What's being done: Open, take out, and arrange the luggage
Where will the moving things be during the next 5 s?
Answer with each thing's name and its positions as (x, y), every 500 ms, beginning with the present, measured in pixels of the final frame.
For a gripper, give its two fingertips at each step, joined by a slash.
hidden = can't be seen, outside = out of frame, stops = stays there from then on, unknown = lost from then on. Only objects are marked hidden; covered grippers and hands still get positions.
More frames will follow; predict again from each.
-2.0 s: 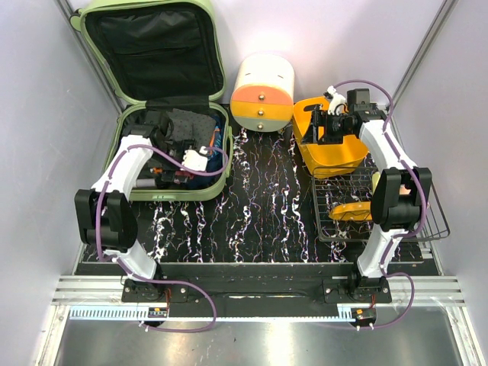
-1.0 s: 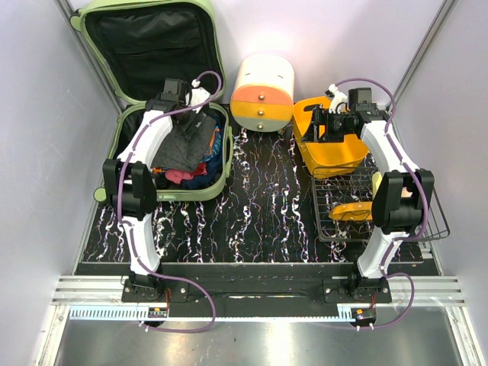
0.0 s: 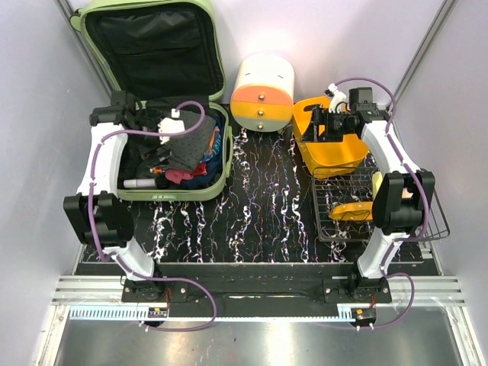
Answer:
dark gray dotted garment: (180, 140) (180, 140) (186, 138) (192, 135) (200, 138) (205, 141) (206, 143) (207, 141) stops
robot's left gripper: (166, 139)/(170, 163) (175, 148)/(170, 171) (173, 153)/(172, 157) (182, 129)/(182, 130) (200, 141)/(200, 141) (207, 147)/(207, 147) (208, 142)/(210, 154) (197, 146)/(202, 165) (199, 147)/(210, 165) (200, 141)/(216, 154) (202, 140)/(220, 151)
robot's right gripper: (302, 140)/(317, 140) (302, 140)/(318, 140) (302, 142)/(318, 141) (298, 132)/(315, 125) (251, 158)/(259, 132) (214, 162)/(216, 135) (214, 141)/(214, 141) (215, 141)/(215, 140) (216, 135)/(216, 134) stops

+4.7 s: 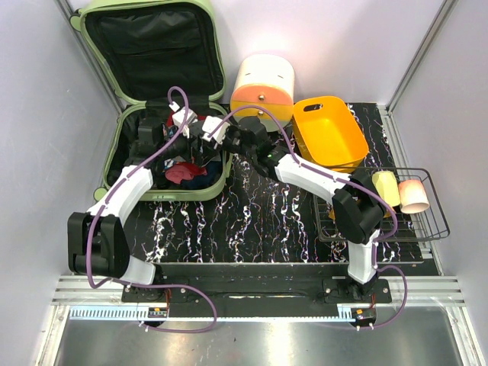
dark gray dotted garment: (207, 137) (207, 137) (207, 137) (208, 137) (209, 137) (208, 136) (263, 115) (316, 109) (328, 121) (329, 136) (330, 143)
robot's left gripper: (201, 141)/(218, 153) (199, 142)/(213, 149) (199, 145)/(201, 147) (201, 151)/(203, 152) (204, 151)/(205, 152) (191, 135)/(207, 149) (177, 116)/(196, 129) (182, 120)/(199, 131) (182, 121)/(199, 131) (183, 127)/(200, 136) (183, 128)/(200, 137)
robot's right gripper: (218, 133)/(218, 132) (218, 133)/(219, 132) (215, 147)/(221, 129) (210, 155)/(211, 130) (203, 154)/(201, 140) (212, 139)/(212, 139) (273, 95)/(273, 95) (330, 90)/(330, 90) (340, 80)/(340, 80) (326, 127)/(326, 127) (330, 152)/(330, 128)

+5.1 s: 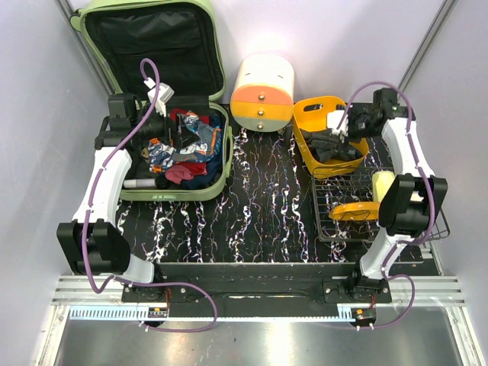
blue and orange patterned garment: (185, 143) (185, 143) (185, 143) (185, 143) (185, 143) (183, 140) (182, 132) (183, 136) (183, 138) (182, 137) (184, 132)
robot's left gripper: (183, 128)/(200, 137) (183, 128)/(199, 137) (184, 131)/(200, 139) (170, 127)/(190, 132) (168, 144)/(184, 152) (154, 148)/(159, 150) (161, 124)/(161, 124) (156, 127)/(172, 137) (172, 131)/(180, 151) (176, 134)/(182, 154) (181, 124)/(181, 124)
robot's right gripper: (332, 147)/(333, 122) (330, 131)/(335, 118) (322, 168)/(330, 157) (324, 148)/(339, 134) (322, 111)/(341, 98) (305, 123)/(322, 111) (305, 123)/(322, 111) (299, 124)/(316, 113) (292, 126)/(308, 114) (292, 126)/(308, 114) (284, 123)/(300, 111)

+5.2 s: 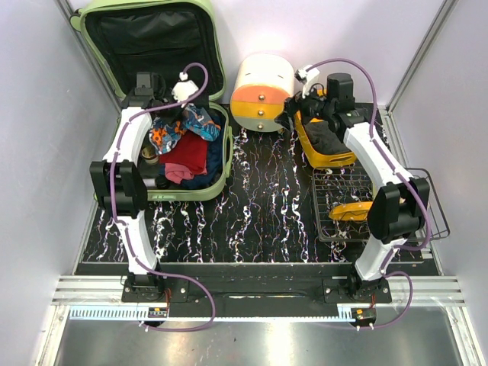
blue and orange patterned garment: (185, 129) (194, 121) (207, 131) (210, 133) (213, 135) (217, 129) (215, 125) (247, 116) (298, 103) (327, 100) (323, 110)
robot's left gripper: (182, 118)/(182, 118) (188, 105)/(188, 105) (201, 115)/(201, 115) (211, 116)/(211, 116) (217, 114)/(217, 114) (214, 109)/(214, 109) (215, 103)/(215, 103) (218, 103)/(218, 103) (209, 98)/(229, 94) (208, 111)/(227, 113) (192, 115)/(212, 117)
robot's right gripper: (275, 120)/(292, 106) (229, 127)/(242, 109) (211, 130)/(221, 105) (212, 146)/(220, 121) (218, 142)/(229, 116) (214, 143)/(228, 120) (201, 131)/(220, 112) (219, 117)/(219, 117) (282, 106)/(282, 106) (333, 96)/(333, 96) (320, 110)/(320, 110)

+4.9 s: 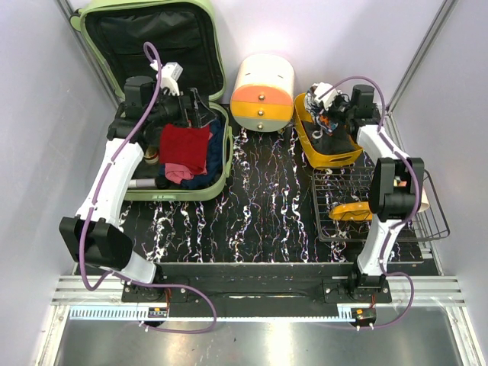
blue and orange patterned garment: (323, 109) (321, 116) (323, 119) stops
robot's left gripper: (195, 113)/(215, 116) (186, 118)/(207, 121) (171, 118)/(193, 120) (156, 128)/(178, 129) (181, 145)/(195, 157) (190, 154)/(197, 172) (188, 149)/(188, 150) (191, 142)/(192, 142) (193, 146)/(193, 146) (190, 138)/(194, 145) (166, 135)/(182, 149)
robot's right gripper: (322, 106)/(322, 106) (314, 127)/(323, 106) (316, 105)/(330, 86) (314, 125)/(323, 124) (320, 120)/(335, 119) (310, 98)/(328, 94) (258, 124)/(272, 115) (213, 142)/(219, 119) (197, 155)/(197, 132) (192, 142)/(192, 140) (193, 134)/(193, 133)

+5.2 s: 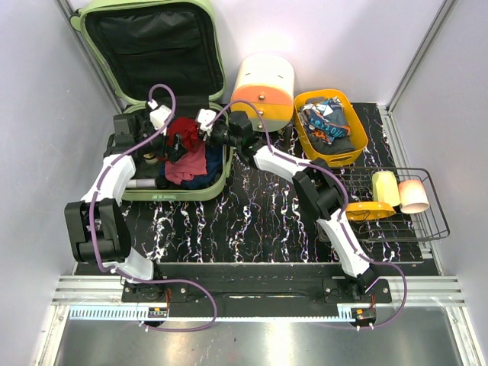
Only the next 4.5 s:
red garment: (181, 136) (184, 136) (188, 136) (196, 140) (216, 128) (274, 109) (313, 118) (318, 124) (325, 122) (327, 124)
robot's left gripper: (171, 138)/(188, 150) (182, 132)/(187, 135) (186, 124)/(188, 125) (196, 133)/(197, 134) (199, 126)/(206, 136) (196, 111)/(208, 130) (203, 119)/(215, 138) (201, 122)/(213, 141) (199, 127)/(211, 146) (192, 128)/(206, 145)
robot's right gripper: (193, 132)/(193, 131) (195, 127)/(196, 126) (199, 125)/(205, 104) (199, 141)/(202, 119) (206, 132)/(207, 129) (288, 87)/(289, 85) (318, 111)/(319, 109) (325, 108)/(327, 107) (323, 110)/(334, 104) (328, 97)/(346, 89)

